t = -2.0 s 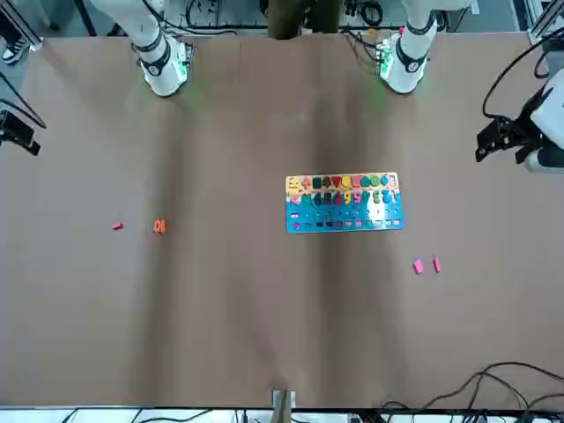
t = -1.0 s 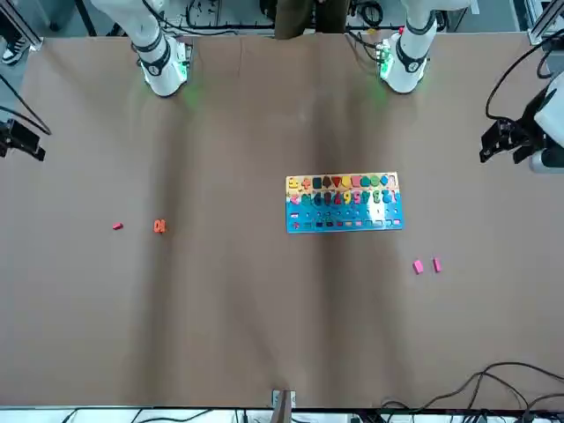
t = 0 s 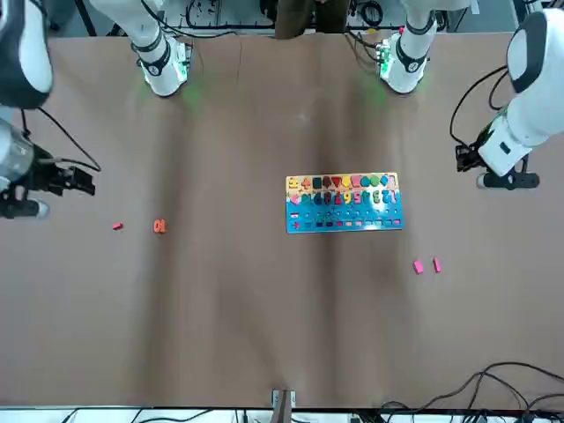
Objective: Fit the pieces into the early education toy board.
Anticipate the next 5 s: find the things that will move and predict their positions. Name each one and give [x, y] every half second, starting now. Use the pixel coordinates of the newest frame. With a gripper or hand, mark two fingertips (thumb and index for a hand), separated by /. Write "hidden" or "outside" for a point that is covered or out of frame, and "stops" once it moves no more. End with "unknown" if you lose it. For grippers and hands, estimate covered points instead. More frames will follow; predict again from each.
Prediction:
blue number and shape puzzle board: [345, 203] [345, 203] [345, 203] [345, 203] [345, 203] [345, 203] [342, 203] [334, 203] [323, 203] [312, 204] [302, 206]
left gripper: [93, 195]/[95, 187] [118, 211]/[121, 203] [137, 214]/[139, 206] [152, 219]/[154, 211] [160, 223]/[162, 216] [164, 228]/[166, 220] stops
right gripper: [459, 172]/[457, 165] [445, 179]/[442, 172] [427, 193]/[425, 186] [412, 202]/[410, 195] [404, 204]/[401, 197] [399, 204]/[397, 197] [395, 204]/[393, 197] [386, 204]/[385, 197] [375, 204]/[374, 197] [364, 204]/[362, 198] [353, 204]/[351, 198]

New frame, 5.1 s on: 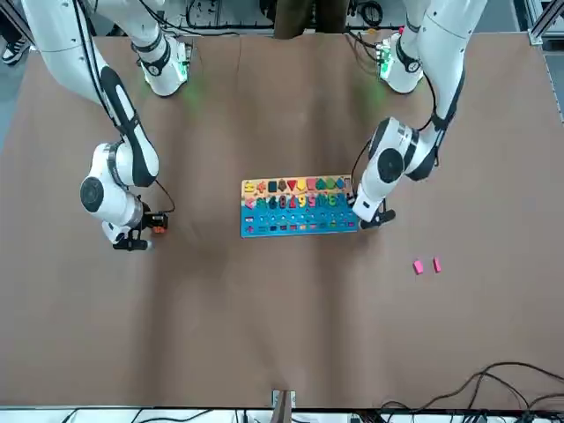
blue number and shape puzzle board: [300, 206] [288, 207] [279, 206] [268, 205] [258, 205] [245, 205] [243, 206] stops
orange number 10 piece: [159, 226] [159, 226] [159, 226] [159, 226] [159, 227] [159, 228] [157, 227] [155, 225] [152, 222] [167, 215] [179, 212]
left gripper: [165, 229]/[166, 223] [164, 228]/[165, 223] [164, 228]/[165, 223] [164, 228]/[165, 223] [164, 229]/[165, 223] [164, 231]/[165, 225] [163, 229]/[163, 223] [162, 228]/[162, 222] [159, 224]/[159, 218] [173, 218]/[173, 212] [185, 215]/[185, 208]
right gripper: [351, 204]/[349, 198] [339, 205]/[337, 199] [329, 204]/[327, 197] [317, 200]/[316, 194] [307, 197]/[305, 191] [293, 195]/[291, 189] [298, 203]/[296, 196] [303, 211]/[301, 204] [338, 231]/[335, 224] [382, 255]/[378, 247] [409, 265]/[405, 256]

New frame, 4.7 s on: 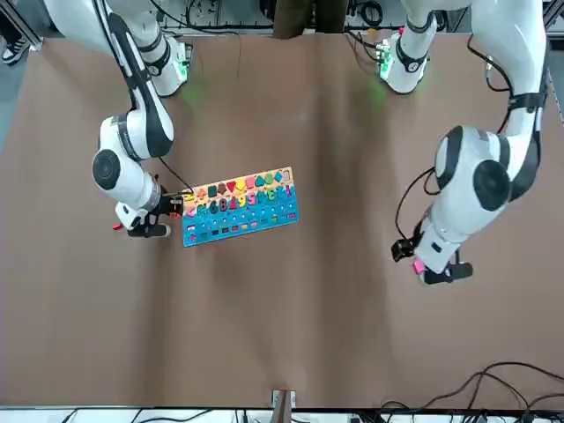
orange number 10 piece: [175, 212] [182, 212] [190, 211] [198, 209] stops
left gripper: [180, 215]/[181, 209] [188, 215]/[188, 208] [196, 213]/[196, 207] [204, 210]/[203, 204] stops
right gripper: [397, 262]/[393, 253] [417, 267]/[414, 258] [435, 272]/[432, 263] [436, 273]/[433, 265] [437, 268]/[431, 264] stops

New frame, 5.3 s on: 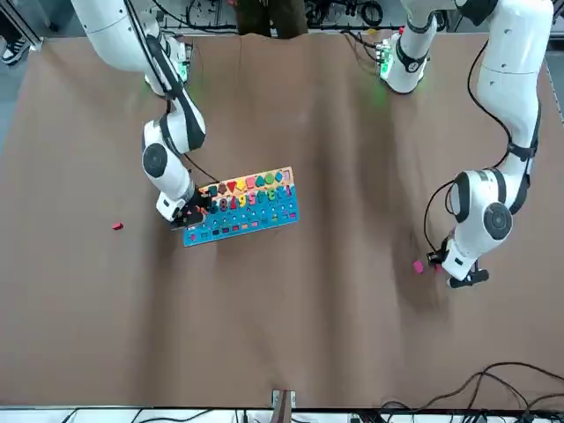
narrow pink bar piece: [438, 265] [439, 266] [439, 267] [436, 266] [420, 254] [403, 243] [375, 225] [358, 217] hidden hidden hidden
right gripper: [440, 264]/[434, 265] [441, 265]/[435, 266] [442, 266]/[435, 267] [439, 264]/[433, 266] [422, 252]/[416, 254] [406, 241]/[400, 243] [378, 222]/[372, 225] [356, 209]/[350, 211] [335, 189]/[329, 191] [315, 177]/[310, 179] [303, 175]/[298, 177]

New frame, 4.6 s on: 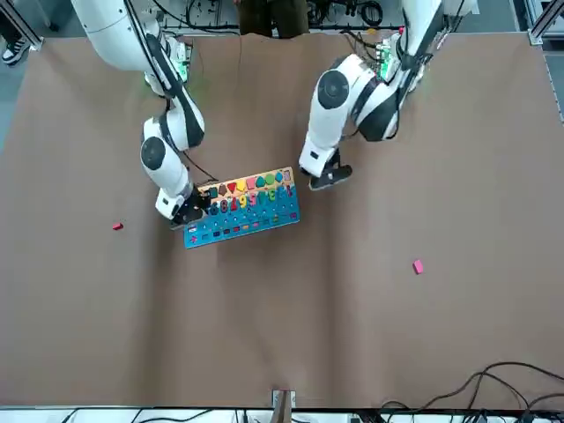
left gripper: [207, 210]/[206, 204] [207, 210]/[206, 204] [207, 210]/[206, 204] [207, 210]/[206, 204] [207, 210]/[206, 204] [207, 210]/[206, 204] [208, 210]/[206, 203] [209, 209]/[206, 201] [209, 204]/[205, 195] [195, 202]/[193, 193] [158, 207]/[158, 198]
right gripper: [311, 174]/[306, 176] [301, 175]/[296, 177] [293, 176]/[288, 178] [292, 177]/[287, 179] [290, 177]/[285, 178] [289, 177]/[284, 178] [288, 178]/[283, 179] [287, 181]/[281, 182] [287, 184]/[282, 185] stops
hand on the left: [239, 2]/[235, 4] [239, 2]/[235, 4] [239, 2]/[235, 4] [239, 2]/[235, 4] [239, 2]/[235, 4] [239, 2]/[235, 4] [239, 2]/[236, 5] [242, 3]/[239, 6] [253, 3]/[249, 6] [274, 3]/[270, 9] [287, 6]/[283, 14]

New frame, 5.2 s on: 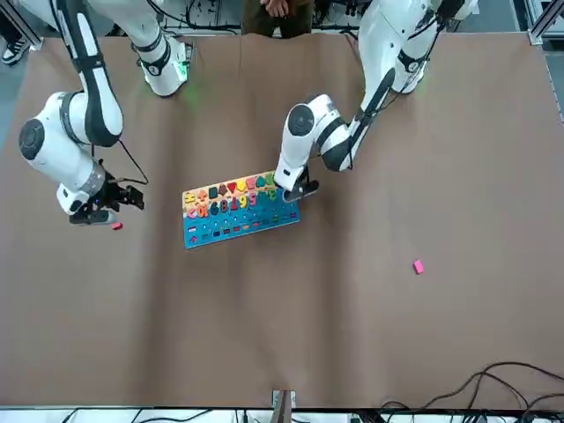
left gripper: [143, 210]/[143, 201] [133, 217]/[133, 208] [118, 222]/[119, 215] [117, 224]/[118, 217] [116, 225]/[117, 218] [117, 227]/[119, 220] stops

